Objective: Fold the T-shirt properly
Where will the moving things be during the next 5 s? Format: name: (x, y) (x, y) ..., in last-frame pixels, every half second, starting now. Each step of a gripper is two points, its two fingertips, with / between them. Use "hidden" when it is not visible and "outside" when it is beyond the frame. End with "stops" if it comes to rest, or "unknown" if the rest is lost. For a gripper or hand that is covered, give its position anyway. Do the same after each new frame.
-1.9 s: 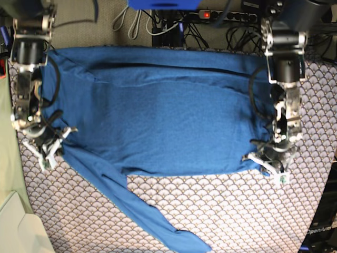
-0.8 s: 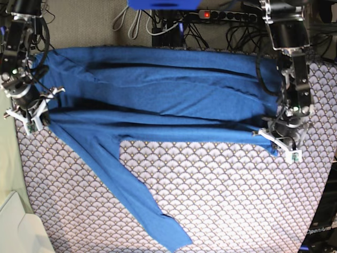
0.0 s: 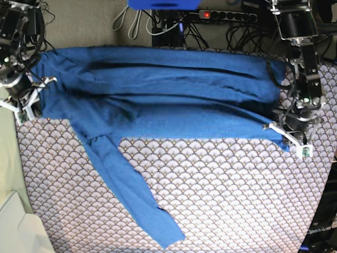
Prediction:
robot's left gripper: (285, 142)/(284, 143) (282, 132)/(281, 132) (282, 132)/(281, 132) (282, 132)/(281, 132) (282, 133)/(281, 133) (282, 133)/(281, 133) (282, 128)/(281, 128) stops
robot's right gripper: (41, 113)/(40, 114) (45, 109)/(44, 110) (71, 105)/(56, 113) (73, 103)/(58, 110) (71, 104)/(62, 108) (64, 111)/(63, 112) (62, 98)/(61, 98) (66, 99)/(59, 103) (72, 96)/(57, 103) (82, 95)/(68, 101) (73, 99)/(72, 100)

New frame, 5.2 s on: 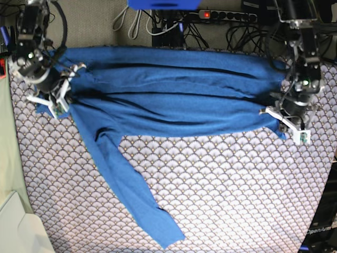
blue long-sleeved T-shirt: (153, 102) (152, 97) (152, 94) stops
robot's left gripper: (280, 130)/(279, 130) (284, 126)/(283, 126) (285, 116)/(284, 116) (283, 103)/(282, 103) (286, 100)/(277, 100) (284, 100)/(274, 100) stops
robot's right gripper: (72, 99)/(71, 100) (53, 92)/(52, 93) (55, 82)/(54, 83) (55, 81)/(54, 82) (61, 76)/(49, 82) (46, 77)/(31, 83) (74, 139)/(60, 147) (122, 166)/(109, 172) (121, 167)/(108, 172) (122, 163)/(109, 168) (115, 166)/(102, 169)

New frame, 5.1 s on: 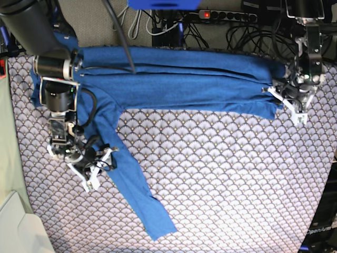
blue long-sleeved T-shirt: (151, 94) (150, 94) (150, 93) (152, 89) (154, 86) (156, 85) stops
robot's left gripper: (283, 102)/(273, 102) (281, 102)/(270, 102) (281, 103)/(271, 103) (279, 106)/(268, 106) (279, 109)/(268, 108) (279, 109)/(268, 108) (279, 109)/(268, 108) (279, 116)/(267, 116) (264, 143)/(252, 143) (169, 156)/(154, 151) (150, 156)/(120, 145)
robot's right gripper: (115, 166)/(102, 169) (109, 167)/(108, 168) (116, 166)/(115, 166) (156, 122)/(155, 123) (181, 89)/(180, 90) (198, 68)/(198, 69) (199, 69)/(199, 70) (203, 59)/(189, 76) (135, 82)/(116, 96) (87, 92)/(67, 101) (87, 93)/(66, 102)

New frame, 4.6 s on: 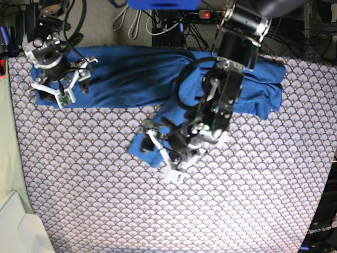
robot's left gripper: (166, 157)/(142, 148) (145, 152)/(116, 139) (149, 154)/(120, 141) (149, 154)/(120, 140) (158, 156)/(129, 145) (158, 156)/(129, 145) (148, 152)/(142, 150) (137, 159)/(136, 159) (188, 154)/(188, 153) (246, 119)/(245, 119) (272, 105)/(271, 105)

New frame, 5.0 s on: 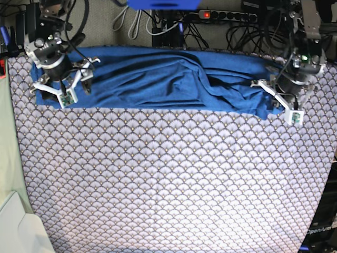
blue long-sleeved T-shirt: (157, 80) (157, 80) (157, 80) (157, 80) (157, 80) (156, 80) (154, 80) (151, 80) (141, 80) (129, 79) (122, 79)
robot's left gripper: (272, 105)/(271, 105) (278, 98)/(277, 98) (268, 90)/(267, 90) (281, 93)/(256, 88) (287, 91)/(263, 87) (276, 94)/(252, 90) (262, 95)/(258, 94) (262, 109)/(257, 108) (231, 98)/(226, 97) (170, 92)/(165, 91) (147, 79)/(142, 77)
robot's right gripper: (88, 92)/(68, 101) (88, 91)/(68, 100) (89, 91)/(68, 100) (89, 91)/(68, 100) (88, 91)/(68, 100) (88, 91)/(68, 100) (88, 91)/(68, 100) (88, 88)/(71, 96) (83, 85)/(83, 86) stops

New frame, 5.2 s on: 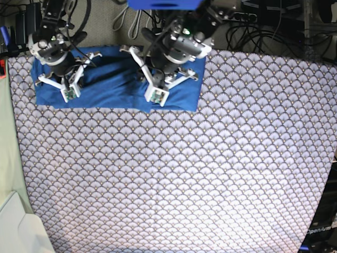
robot's left gripper: (143, 80)/(138, 78) (139, 90)/(134, 88) (136, 90)/(132, 88) (137, 94)/(115, 84) (164, 106)/(163, 106) (140, 89)/(140, 89) (142, 110)/(142, 110) (243, 110)/(243, 110) (271, 104)/(271, 104) (272, 103)/(272, 103) (278, 99)/(270, 101)
robot's right gripper: (82, 87)/(81, 87) (82, 85)/(81, 85) (81, 84)/(81, 85) (81, 84)/(81, 85) (82, 84)/(81, 84) (82, 85)/(81, 85) (82, 84)/(81, 84) (86, 98)/(86, 98) (136, 91)/(135, 91) (82, 93)/(81, 94) (59, 93)/(37, 95)

